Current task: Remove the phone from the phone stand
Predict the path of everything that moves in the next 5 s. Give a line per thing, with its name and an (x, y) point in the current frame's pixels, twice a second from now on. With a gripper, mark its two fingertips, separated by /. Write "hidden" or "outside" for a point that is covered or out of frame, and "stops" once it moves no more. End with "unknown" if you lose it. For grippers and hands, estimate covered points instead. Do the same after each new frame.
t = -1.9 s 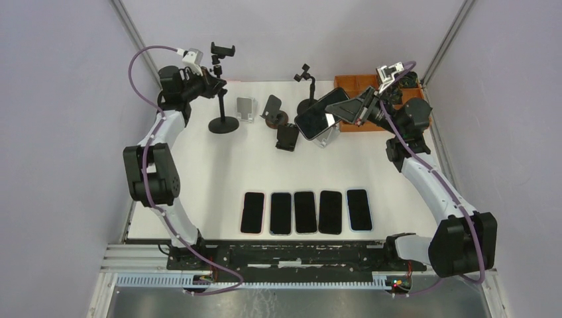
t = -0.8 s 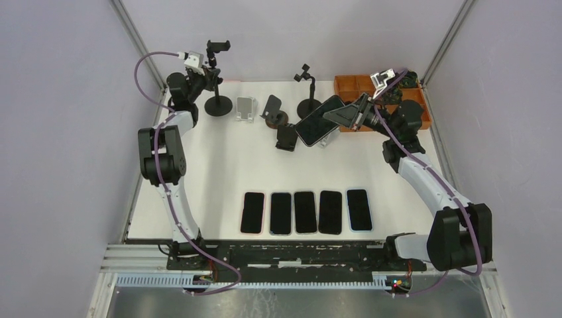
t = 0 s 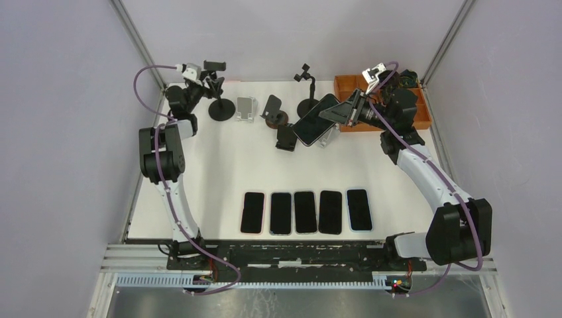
black smartphone: (317, 119) (323, 129) (347, 160) (352, 163) (331, 159) (331, 157) (342, 153) (360, 176) (371, 196) (375, 199) (377, 195)
robot's left gripper: (209, 70)/(224, 77) (190, 76)/(209, 82) (182, 115)/(201, 118) (184, 125)/(203, 129) (188, 131)/(206, 135) (190, 132)/(208, 137) (195, 139)/(211, 142) stops
robot's right gripper: (321, 112)/(322, 112) (323, 117)/(324, 117) (347, 157)/(350, 157) (350, 161)/(353, 160) (329, 155)/(331, 156) (329, 156)/(332, 156) (338, 142)/(341, 142) (362, 169)/(365, 168) (369, 184)/(372, 183) (367, 191)/(371, 190) (369, 185)/(386, 183)

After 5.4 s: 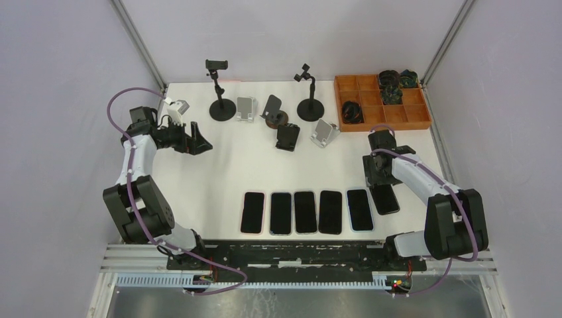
black smartphone: (383, 194) (382, 193) (382, 194) (386, 199) (386, 199) (386, 199) (386, 203) stops
robot's left gripper: (197, 142)/(212, 146) (197, 142)/(212, 146) (197, 142)/(212, 146) (197, 142)/(212, 146) (197, 142)/(212, 146) (197, 142)/(212, 146) (197, 142)/(212, 147) (196, 142)/(212, 146) (211, 151)/(230, 155) (206, 150)/(228, 152) (204, 158)/(226, 160)
robot's right gripper: (373, 185)/(393, 183) (365, 167)/(386, 167) (373, 171)/(382, 171) (380, 177)/(387, 178) (383, 181)/(390, 183) (382, 172)/(390, 174) (385, 179)/(390, 181) (387, 170)/(401, 176) (399, 161)/(423, 173) (399, 170)/(424, 181) (389, 153)/(416, 160)

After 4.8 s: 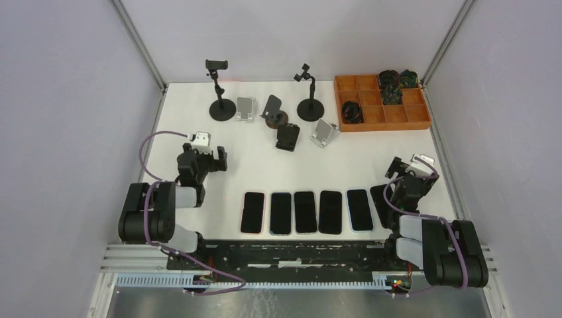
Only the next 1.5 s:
robot's right gripper: (399, 162)/(424, 172) (382, 152)/(409, 155) (383, 152)/(410, 154) unknown

